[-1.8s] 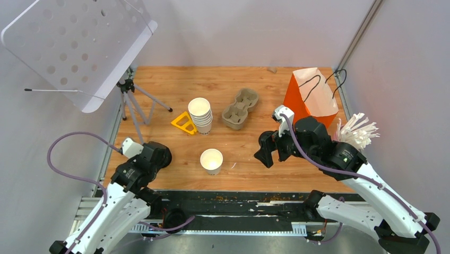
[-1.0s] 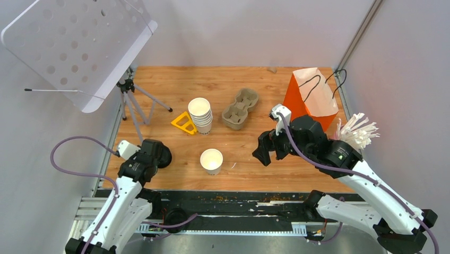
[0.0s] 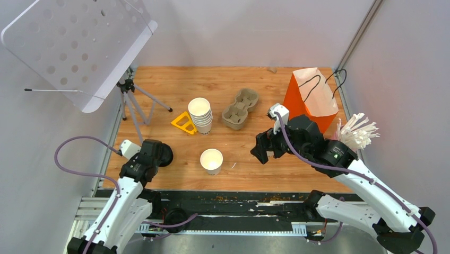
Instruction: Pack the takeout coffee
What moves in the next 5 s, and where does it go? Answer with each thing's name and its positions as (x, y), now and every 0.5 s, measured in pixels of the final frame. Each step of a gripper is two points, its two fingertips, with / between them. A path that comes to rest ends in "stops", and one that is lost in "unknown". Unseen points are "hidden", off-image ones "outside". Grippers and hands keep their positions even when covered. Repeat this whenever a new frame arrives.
black plastic lid: (163, 154) (162, 151) (164, 149) (183, 147) (199, 146) (200, 148) (200, 148) (200, 148) (204, 147) hidden hidden
robot's left gripper: (152, 161)/(152, 161) (149, 156)/(149, 156) (151, 156)/(151, 156) (170, 150)/(170, 150) (192, 149)/(192, 149) (195, 150)/(195, 150) (195, 150)/(195, 150) (195, 151)/(195, 151) (194, 153)/(194, 150) (186, 160)/(193, 150) (143, 152)/(161, 145)
robot's right gripper: (251, 151)/(269, 138) (251, 151)/(268, 138) (247, 149)/(264, 137) (232, 149)/(243, 129) (212, 169)/(217, 141) (204, 164)/(211, 136) (201, 162)/(209, 135) (197, 161)/(205, 135) (198, 159)/(204, 137) (207, 148)/(217, 126) (209, 156)/(219, 138)

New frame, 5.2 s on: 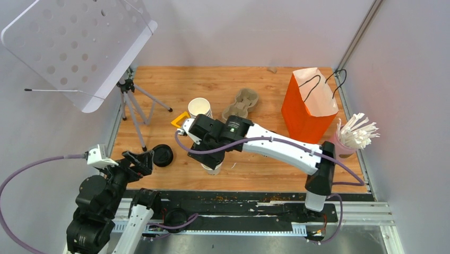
black plastic lid: hidden hidden (233, 170) (252, 175) (252, 175) (252, 174) (252, 172) (241, 162) (231, 152) (223, 147) (216, 145)
robot's left gripper: (132, 155)/(151, 149) (125, 159)/(144, 152) (128, 158)/(147, 152) (152, 152)/(168, 151) (175, 155)/(186, 154) (178, 155)/(188, 153) (175, 156)/(187, 153) (171, 152)/(186, 150) (183, 136)/(193, 142) (193, 134)/(202, 150) (206, 139)/(212, 161)
robot's right gripper: (209, 162)/(219, 143) (210, 165)/(219, 147) (211, 165)/(220, 148) (236, 168)/(247, 157) (241, 172)/(246, 169) (240, 175)/(243, 173) (243, 176)/(243, 176) (242, 166)/(242, 166) (232, 153)/(232, 153) (222, 149)/(222, 149) (217, 147)/(217, 147)

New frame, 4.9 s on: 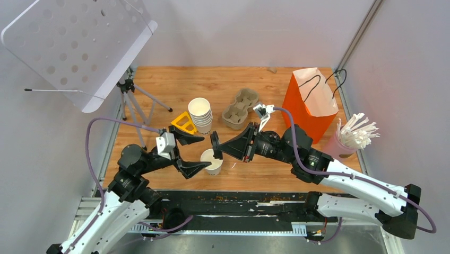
black plastic lid: (216, 145) (216, 146) (216, 146) (215, 148) (214, 149) (213, 149) (206, 146) (208, 151) (210, 157) stops
robot's left gripper: (205, 138)/(211, 161) (210, 138)/(217, 160) (208, 136)/(216, 159) (211, 136)/(218, 159) (211, 137)/(217, 160) (211, 139)/(216, 160) (199, 138)/(210, 149) (195, 150)/(209, 157) (207, 148)/(222, 157) (206, 151)/(220, 162) (205, 151)/(221, 163)
robot's right gripper: (217, 147)/(217, 147) (217, 149)/(218, 149) (217, 149)/(218, 148) (215, 148)/(215, 148) (215, 149)/(215, 149) (215, 149)/(217, 148) (246, 144)/(259, 139) (262, 143)/(279, 138) (268, 146)/(285, 139) (274, 147)/(289, 140) (273, 147)/(289, 140)

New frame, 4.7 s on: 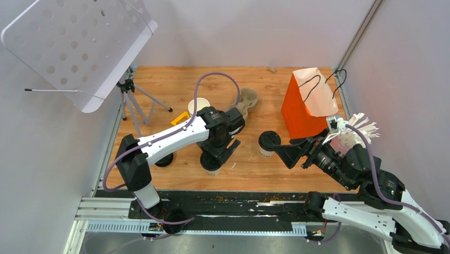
robot's left gripper: (205, 152)/(221, 163) (205, 150)/(221, 162) (205, 132)/(225, 141) (193, 149)/(205, 152) (197, 153)/(205, 154) (200, 155)/(205, 156) (202, 154)/(205, 155) (202, 154)/(206, 155) stops
robot's right gripper: (273, 147)/(289, 140) (273, 147)/(289, 140) (267, 151)/(283, 142) (243, 153)/(251, 149) (226, 153)/(231, 151) (218, 154)/(222, 151) (217, 155)/(221, 153) (219, 155)/(223, 154) (217, 156)/(218, 155) (219, 157)/(220, 157) (220, 157)/(221, 157)

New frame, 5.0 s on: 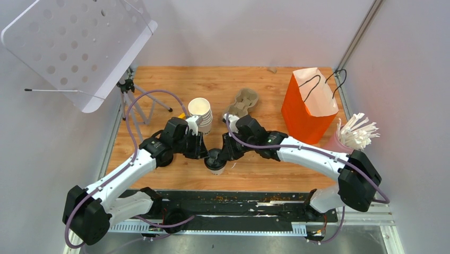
robot's right gripper: (220, 157)/(221, 157) (221, 157)/(222, 156) (225, 154)/(227, 154) (229, 149)/(232, 148) (229, 150)/(232, 149) (229, 151)/(231, 150) (229, 151)/(230, 151) (228, 151)/(229, 151) (228, 147)/(235, 144) (223, 156)/(237, 148) (221, 155)/(223, 153)

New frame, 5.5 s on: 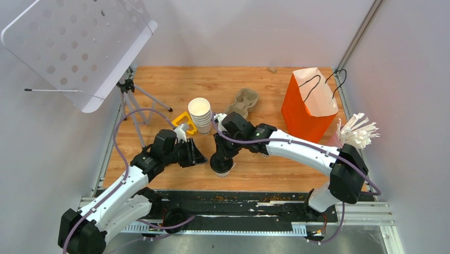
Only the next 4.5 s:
robot's left gripper: (203, 161)/(207, 160) (206, 162)/(209, 161) (207, 162)/(209, 161) (208, 162)/(210, 161) (200, 143)/(208, 142) (176, 136)/(193, 138) (166, 139)/(183, 140) (163, 139)/(181, 140) stops
robot's right gripper: (216, 157)/(218, 157) (216, 159)/(218, 158) (218, 160)/(219, 159) (219, 159)/(220, 158) (216, 153)/(224, 148) (215, 158)/(231, 148) (212, 164)/(228, 151) (214, 165)/(230, 152) (213, 165)/(227, 153) (212, 165)/(226, 154)

